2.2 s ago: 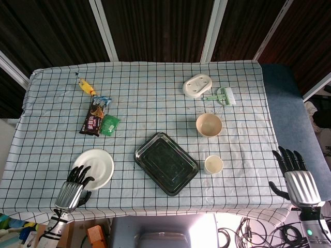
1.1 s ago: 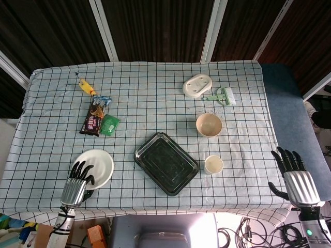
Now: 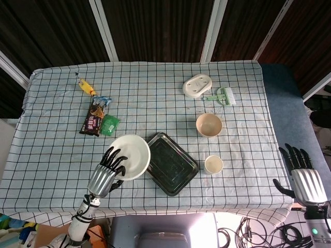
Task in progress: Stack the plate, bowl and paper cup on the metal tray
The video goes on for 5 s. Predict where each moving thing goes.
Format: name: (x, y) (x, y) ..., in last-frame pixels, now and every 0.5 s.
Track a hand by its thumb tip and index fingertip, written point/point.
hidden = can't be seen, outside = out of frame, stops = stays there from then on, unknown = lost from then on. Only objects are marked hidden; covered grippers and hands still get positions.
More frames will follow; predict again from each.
white paper plate: (129, 157) (157, 156) (158, 157) (156, 160) (157, 162) (157, 160) (157, 160) (154, 161) stops
left robot hand: (123, 179)/(123, 176) (148, 176)/(148, 172) (151, 176)/(154, 168) (151, 178)/(162, 153) (150, 179)/(162, 153) (148, 176)/(161, 153) (148, 175)/(163, 154) (149, 174)/(162, 157) (146, 175)/(156, 157) (144, 172)/(152, 154) (112, 171)/(120, 146)
right robot hand: (274, 179)/(279, 147) (290, 174)/(303, 141) (293, 174)/(307, 141) (294, 174)/(308, 142) (293, 174)/(307, 142) (293, 175)/(306, 142) (293, 175)/(307, 142) (295, 175)/(310, 142) (297, 176)/(312, 143) (297, 177)/(312, 144) (288, 173)/(299, 140)

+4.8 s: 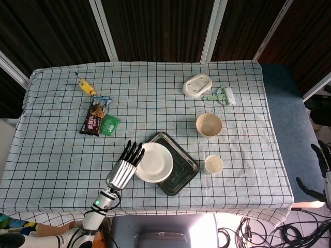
white paper plate: (152, 162) (152, 162) (152, 162) (152, 162) (152, 162) (152, 162) (152, 162) (152, 162) (154, 162) (160, 163) (161, 163)
beige bowl: (209, 125) (209, 125) (209, 125) (209, 125) (209, 125) (210, 124) (205, 123) (176, 131) (150, 149) (153, 156) (158, 159)
left robot hand: (137, 169)/(144, 149) (74, 173)/(83, 142) (33, 176)/(26, 149) (14, 177)/(2, 152) (13, 177)/(1, 152) (12, 176)/(1, 152) (8, 177)/(0, 156) (3, 178)/(0, 162) (1, 179)/(0, 164) (2, 178)/(0, 163) (4, 177)/(0, 161)
right robot hand: (297, 177)/(311, 144) (274, 167)/(279, 134) (240, 133)/(240, 111) (221, 128)/(217, 113) (216, 137)/(213, 125) (214, 138)/(213, 132) (205, 136)/(205, 132) (180, 145)/(179, 141) (157, 162)/(155, 158) (160, 169)/(155, 164) (165, 172)/(159, 166)

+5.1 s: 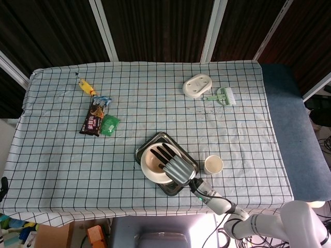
white paper cup: (213, 165) (213, 165) (213, 165) hidden (213, 165) (214, 165) (212, 161) (194, 153) (175, 152) (162, 157) (164, 161)
right robot hand: (166, 173)/(159, 166) (170, 172)/(160, 161) (186, 171)/(172, 154) (208, 171)/(197, 156) (218, 175)/(211, 164) (219, 173)/(216, 169) (217, 168)/(215, 165) (200, 161)/(196, 156) (182, 161)/(177, 156) (169, 166)/(163, 160) (172, 173)/(165, 164)

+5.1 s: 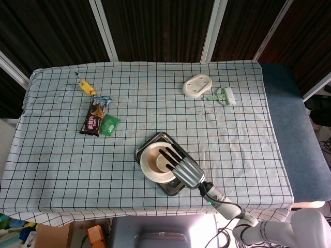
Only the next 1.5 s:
left robot hand: outside outside (8, 188)/(4, 170) (28, 200)/(22, 173)
right robot hand: (174, 174)/(166, 165) (178, 173)/(167, 159) (208, 174)/(195, 149) (266, 176)/(267, 147)

